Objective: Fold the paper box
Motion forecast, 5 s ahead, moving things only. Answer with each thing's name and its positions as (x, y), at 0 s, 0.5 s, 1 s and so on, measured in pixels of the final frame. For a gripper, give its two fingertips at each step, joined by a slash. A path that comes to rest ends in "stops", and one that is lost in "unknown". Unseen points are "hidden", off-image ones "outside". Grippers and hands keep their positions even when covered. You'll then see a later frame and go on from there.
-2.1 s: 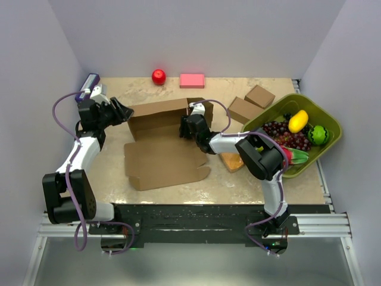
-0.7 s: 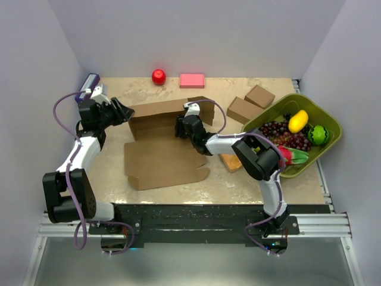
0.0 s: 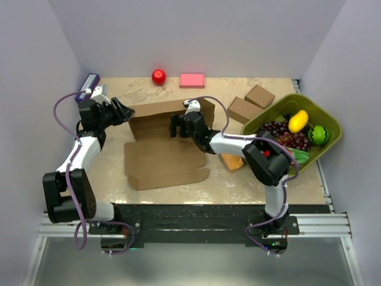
robot's left gripper: (127, 112)/(134, 110) (124, 112)/(133, 109) (127, 104)/(140, 105) (191, 137)/(199, 141) (203, 152)/(206, 154) (207, 158)/(207, 158) (209, 157)/(209, 157) (211, 157)/(211, 157) (200, 158)/(207, 162) (178, 130)/(191, 137) (160, 101)/(176, 108)
robot's right gripper: (170, 128)/(187, 126) (180, 139)/(198, 133) (210, 116)/(229, 115) (207, 117)/(222, 115) (207, 114)/(215, 113) (210, 114)/(210, 114) (212, 120)/(212, 120) (206, 126)/(206, 126) stops

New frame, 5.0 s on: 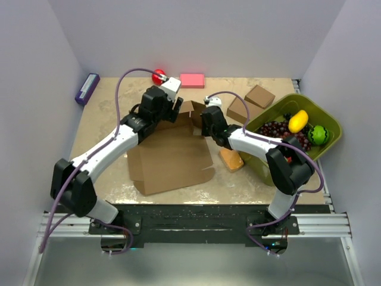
brown cardboard box: (168, 148) (166, 144) (163, 141) (162, 141) (162, 140) (166, 138) (170, 137) (169, 139) (172, 140) (173, 144) (171, 146)
robot's left gripper: (160, 101)/(176, 109) (154, 101)/(168, 106) (158, 101)/(171, 106) (160, 101)/(175, 107) (175, 141)/(187, 147) (183, 157)/(192, 161) (189, 155)/(197, 158) (193, 157)/(200, 161) (200, 156)/(205, 159) (201, 157)/(205, 159) (198, 159)/(202, 161)
robot's right gripper: (204, 127)/(205, 127) (203, 128)/(204, 128) (199, 131)/(201, 130) (201, 129)/(202, 129) (205, 123)/(206, 123) (204, 123)/(205, 122) (207, 117)/(207, 117) (206, 120)/(206, 120) (205, 122)/(205, 122) (198, 128)/(203, 128) (212, 108)/(226, 107)

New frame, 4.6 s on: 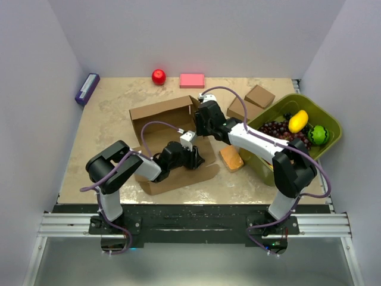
brown cardboard box: (173, 145) (171, 146) (171, 146) (170, 146) (170, 145) (170, 144) (170, 143) (170, 142) (169, 142) (176, 152) (177, 157)
robot's left gripper: (200, 157)/(205, 160) (198, 159)/(202, 161) (198, 159)/(202, 161) (197, 160)/(201, 161) (197, 160)/(201, 162) (197, 160)/(200, 162) (197, 160)/(200, 162) (198, 160)/(200, 161) (190, 158)/(200, 163) (169, 133)/(183, 139) (161, 118)/(177, 126)
robot's right gripper: (197, 129)/(205, 128) (216, 105)/(229, 105) (202, 123)/(212, 119) (192, 125)/(202, 120) (188, 122)/(198, 117) (186, 118)/(195, 114) (187, 113)/(192, 111) (189, 110)/(193, 109) (193, 117)/(195, 116) (193, 121)/(195, 121) (193, 123)/(194, 123)

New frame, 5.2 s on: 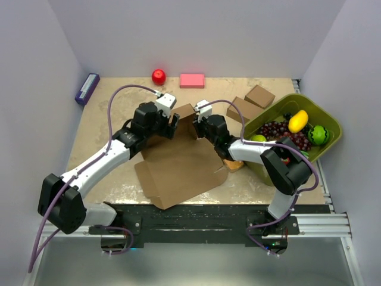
brown cardboard box: (177, 157) (179, 154) (179, 151) (179, 150) (179, 148) (179, 147) (180, 150) (181, 159) (182, 164) (185, 167) (186, 167)
robot's left gripper: (162, 118)/(176, 126) (166, 117)/(179, 123) (168, 116)/(180, 122) (167, 116)/(179, 122) (168, 116)/(180, 122) (168, 118)/(180, 125) (162, 121)/(176, 133) (162, 122)/(175, 137) (163, 126)/(173, 137) (167, 129)/(169, 132) (169, 129)/(169, 129)
robot's right gripper: (194, 123)/(195, 122) (199, 121)/(200, 121) (199, 120)/(201, 120) (197, 122)/(203, 121) (197, 119)/(198, 119) (202, 118)/(202, 118) (203, 121)/(203, 121) (201, 126)/(201, 126) (198, 130)/(199, 130) (200, 131)/(201, 131) (202, 131)/(203, 131)

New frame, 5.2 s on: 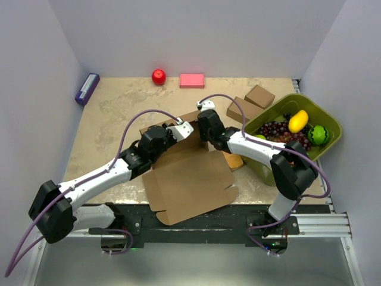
brown cardboard box: (187, 167) (189, 167) (194, 161) (191, 161) (182, 153) (174, 146) (173, 148) (172, 144) (173, 141) (181, 146) (182, 146)
robot's left gripper: (170, 129)/(170, 129) (172, 129)/(172, 129) (160, 126)/(160, 126) (152, 135)/(152, 135) (144, 137)/(144, 137) (145, 142)/(145, 142) (145, 141)/(147, 142) (133, 122)/(151, 128) (135, 95)/(149, 105) (141, 97)/(151, 109) (155, 107)/(158, 111)
robot's right gripper: (204, 131)/(205, 131) (207, 130)/(207, 130) (197, 126)/(215, 124) (205, 115)/(227, 114) (215, 141)/(235, 144) (204, 129)/(220, 134) (199, 119)/(211, 122) (200, 111)/(200, 111) (181, 100)/(181, 100) (184, 103)/(184, 103) (182, 106)/(182, 106)

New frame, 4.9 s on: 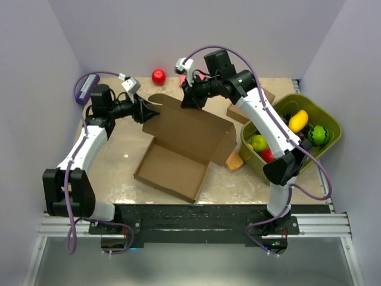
brown cardboard box: (182, 148) (180, 141) (166, 132) (163, 131) (164, 131) (164, 132) (164, 132) (166, 132) (170, 133) (172, 133) (174, 132)
orange sponge: (231, 158) (231, 158) (231, 158) (231, 158) (231, 158) (230, 157) (230, 157) hidden (183, 146) hidden hidden
robot's left gripper: (154, 106)/(159, 112) (153, 110)/(153, 110) (127, 109)/(127, 109) (125, 111)/(125, 111) (125, 111)/(125, 111) (126, 112)/(126, 112) (126, 111)/(126, 111) (127, 111)/(127, 111) (132, 111)/(132, 111) (135, 110)/(135, 110) (138, 110)/(138, 110)
robot's right gripper: (182, 105)/(182, 105) (179, 110)/(190, 95) (197, 114)/(216, 105) (214, 162)/(228, 156) (219, 161)/(227, 157) (221, 159)/(229, 156) (227, 158)/(227, 158) (216, 144)/(216, 144) (187, 148)/(187, 148) (173, 161)/(174, 161) (169, 160)/(171, 159)

